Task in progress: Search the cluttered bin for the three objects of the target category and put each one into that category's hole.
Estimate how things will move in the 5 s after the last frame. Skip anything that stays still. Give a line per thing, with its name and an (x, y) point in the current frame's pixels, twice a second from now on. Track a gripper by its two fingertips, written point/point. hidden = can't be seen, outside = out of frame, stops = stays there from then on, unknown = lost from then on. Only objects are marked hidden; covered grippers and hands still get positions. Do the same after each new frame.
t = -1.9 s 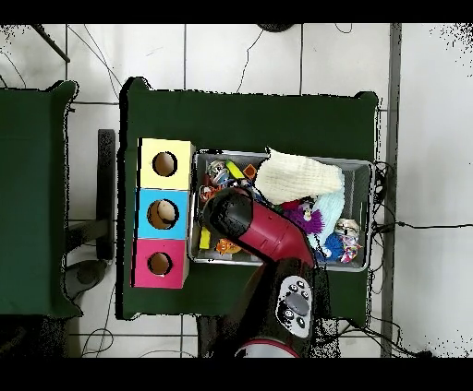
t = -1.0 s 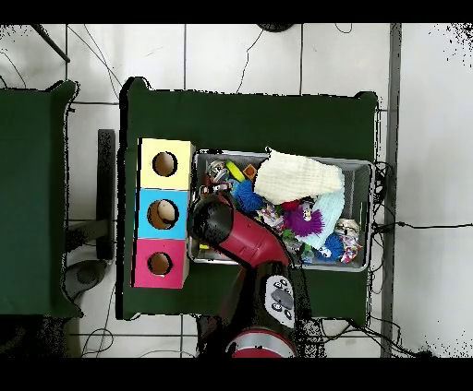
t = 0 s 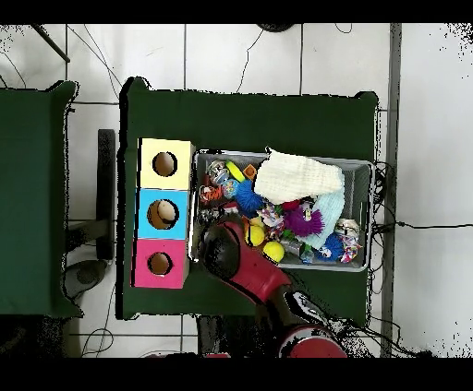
long orange building block: (247, 230) (253, 238) (253, 240) (253, 242) (254, 244) (256, 246) (256, 246) (256, 248) (256, 249) (256, 253) (259, 254)
yellow ball: (273, 251) (294, 257) stops
yellow ball: (254, 235) (282, 239) stops
gripper: (237, 204)/(240, 216) (240, 216)/(244, 227) (240, 213)/(243, 224) (243, 215)/(246, 226) (245, 217)/(249, 228) (247, 218)/(251, 229) (249, 219)/(252, 230) (251, 222)/(254, 233) (251, 223)/(255, 235) (254, 227)/(258, 238) (259, 228)/(265, 240)

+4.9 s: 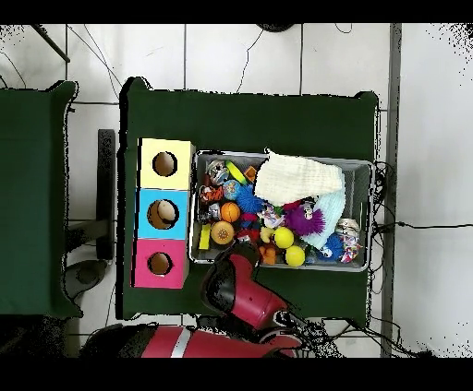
colourful crumpled paper ball: (273, 215) (273, 215) (273, 215) (273, 215) (273, 215) (274, 214) (272, 214) hidden (263, 215) stops
gripper: (259, 228)/(265, 240) (259, 229)/(265, 240) (261, 231)/(269, 242) (258, 232)/(268, 240) (259, 231)/(271, 236) (262, 230)/(275, 235) (257, 237)/(270, 233) (239, 226)/(249, 217) (237, 219)/(250, 211) (265, 221)/(275, 212) (250, 220)/(257, 209)

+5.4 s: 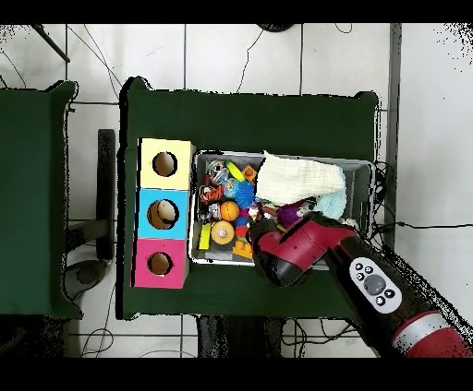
yellow ball: hidden hidden hidden (293, 256) (291, 255) (291, 255) (291, 255) (290, 255) (286, 255) (282, 254) (282, 254)
colourful crumpled paper ball: (260, 212) (264, 210) (263, 209) (255, 210) (255, 211) (255, 212) (253, 213) (253, 217) (259, 223) stops
gripper: (252, 217)/(257, 206) (262, 218)/(270, 208) (264, 219)/(273, 208) (256, 217)/(264, 205) (250, 222)/(257, 210) (244, 221)/(251, 209) (233, 218)/(240, 206) (212, 213)/(217, 201) (198, 202)/(204, 189) (201, 192)/(207, 180) (201, 192)/(207, 180)

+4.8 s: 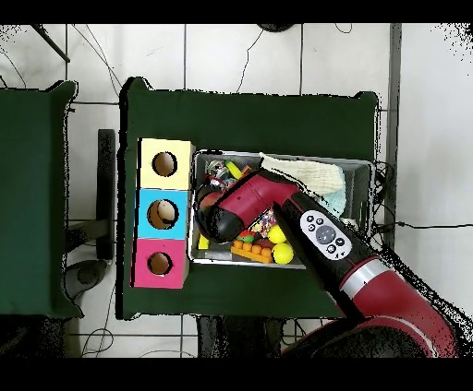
gripper: (201, 192)/(207, 180) (201, 192)/(207, 180) (201, 192)/(208, 181) (202, 189)/(209, 177) (204, 186)/(211, 174) (200, 193)/(208, 181) (200, 200)/(207, 189) (202, 201)/(210, 190) (204, 205)/(212, 194) (204, 209)/(211, 197) (206, 205)/(209, 201)

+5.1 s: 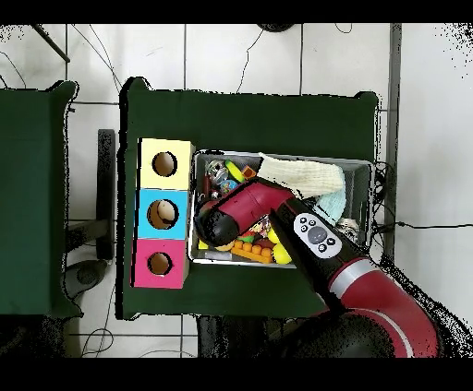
striped tiger toy: hidden hidden hidden hidden hidden hidden hidden (253, 249) (256, 257) (273, 270) (269, 288)
colourful crumpled paper ball: (264, 221) (264, 221) (265, 222) hidden hidden (276, 220) (276, 221) (259, 217) stops
gripper: (206, 205)/(208, 201) (207, 205)/(209, 201) (217, 205)/(220, 202) (230, 207)/(232, 204) (245, 218)/(248, 215) (250, 231)/(253, 228) (261, 243)/(264, 240) (260, 245)/(263, 243) (267, 246)/(272, 245) (285, 260)/(290, 259) (278, 279)/(282, 278)

